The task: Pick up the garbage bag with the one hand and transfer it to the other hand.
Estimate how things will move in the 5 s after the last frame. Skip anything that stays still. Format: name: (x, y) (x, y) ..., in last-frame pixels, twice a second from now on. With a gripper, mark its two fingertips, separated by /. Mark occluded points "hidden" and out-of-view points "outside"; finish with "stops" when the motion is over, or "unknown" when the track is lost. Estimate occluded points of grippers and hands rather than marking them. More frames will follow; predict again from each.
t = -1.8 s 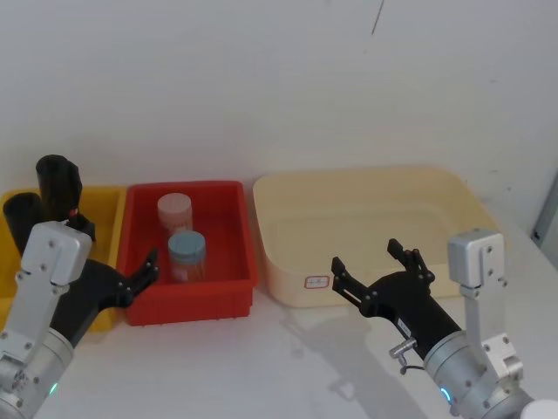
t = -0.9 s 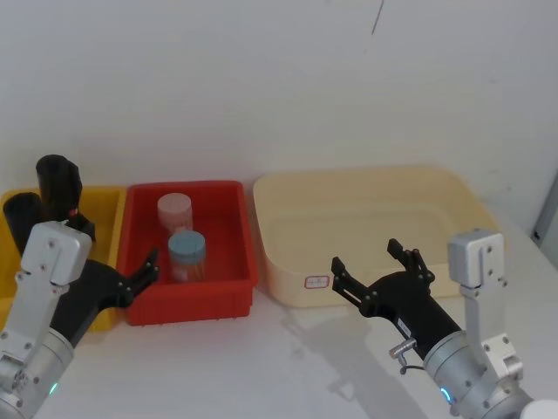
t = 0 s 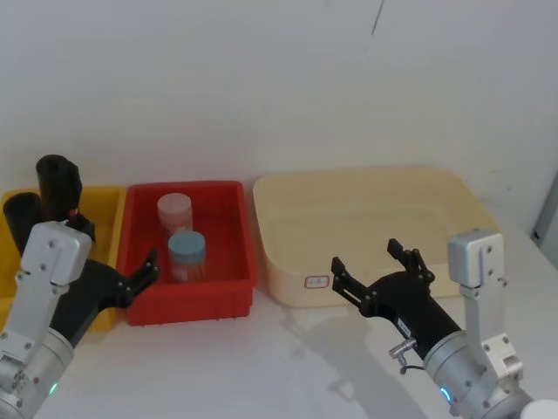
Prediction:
black garbage bag roll: (32, 248) (32, 248) (32, 248) (32, 248) (32, 248) (32, 248) (32, 247) (33, 246) (40, 242) (82, 219) (135, 186)
left gripper: (76, 216)/(154, 251) (71, 216)/(151, 251) (71, 216)/(151, 251) (38, 243)/(110, 269) (10, 261)/(74, 280) (3, 243)/(58, 268) (6, 233)/(50, 258) (15, 229)/(49, 249) (30, 223)/(56, 241) (72, 199)/(99, 215) (122, 164)/(150, 180)
right gripper: (337, 261)/(392, 244) (332, 261)/(388, 243) (332, 261)/(388, 243) (332, 261)/(388, 243) (332, 261)/(388, 243) (332, 261)/(388, 243) (332, 261)/(388, 243) (333, 261)/(389, 243) (334, 259)/(390, 240) (333, 237)/(386, 212) (323, 216)/(372, 183)

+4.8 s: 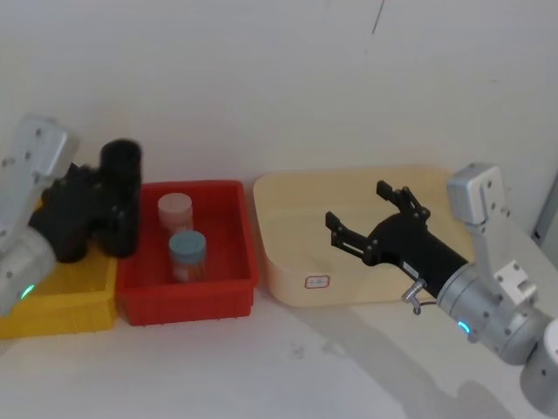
black garbage bag roll: (118, 198) (160, 168) (197, 145) (212, 149) (227, 153) (242, 156) (249, 162) (252, 166) (253, 169) (262, 166) (272, 163)
left gripper: (105, 176)/(133, 193) (149, 144)/(176, 161) (187, 120)/(212, 137) (201, 124)/(227, 141) (216, 129)/(241, 145) (231, 130)/(256, 147) (239, 134)/(265, 151) (243, 138)/(268, 156) (243, 141)/(269, 158) (239, 133)/(272, 160) (234, 126)/(275, 162)
right gripper: (330, 217)/(381, 186) (313, 214)/(359, 178) (295, 211)/(338, 171) (274, 206)/(318, 168) (253, 203)/(297, 167) (232, 208)/(278, 171) (221, 203)/(263, 170) (221, 202)/(256, 172) (230, 198)/(251, 181) (240, 194)/(262, 177) (250, 190)/(273, 173)

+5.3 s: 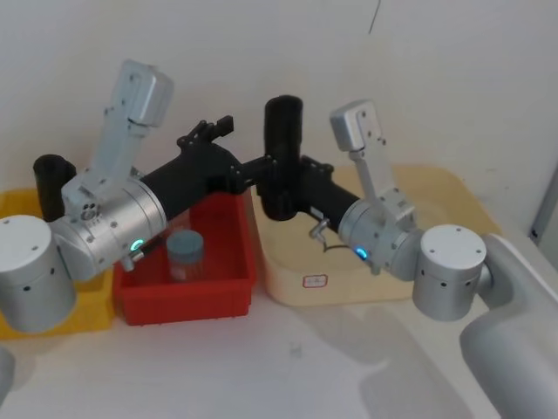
black garbage bag roll: (282, 158) (316, 164) (345, 228) (359, 231) (373, 235) (382, 237) stops
left gripper: (229, 122)/(274, 161) (182, 116)/(238, 145) (115, 110)/(178, 139) (89, 107)/(155, 136) (63, 103)/(132, 133) (46, 101)/(117, 131) (42, 101)/(114, 130) stops
right gripper: (260, 186)/(282, 169) (288, 166)/(316, 151) (298, 173)/(339, 147) (283, 183)/(324, 151) (269, 192)/(308, 156) (240, 207)/(277, 166) (191, 227)/(223, 183) (155, 241)/(185, 195) (145, 245)/(176, 200) (143, 249)/(174, 206) (149, 254)/(180, 211)

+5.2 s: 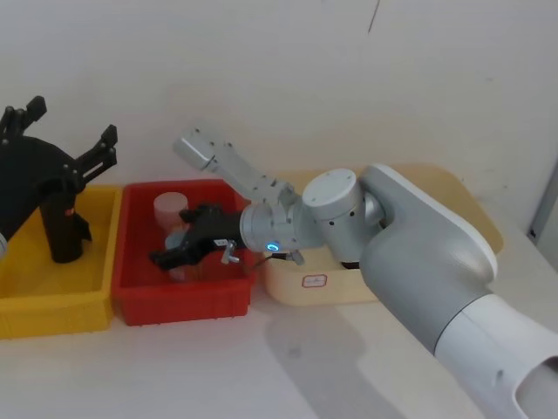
toothpick jar with blue lid: (186, 257) (183, 256) (187, 243) (209, 186) (264, 129) (293, 154) (299, 199) (301, 221) stops
right gripper: (152, 256)/(182, 214) (162, 258)/(186, 227) (168, 238)/(191, 211) (191, 175)/(216, 152) (247, 116)/(275, 94) (276, 141)/(304, 119) (277, 168)/(310, 141) (270, 169)/(311, 141) (264, 186)/(309, 157) (263, 204)/(310, 173) (264, 210)/(312, 179)

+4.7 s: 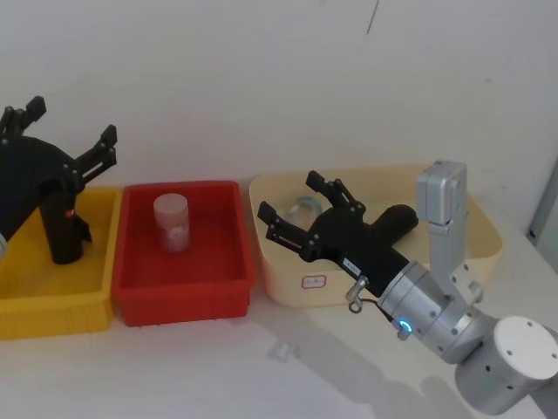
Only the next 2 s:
left gripper: (40, 101)/(112, 130) (40, 101)/(112, 130) (70, 107)/(136, 141) (99, 113)/(159, 152) (138, 136)/(184, 181)

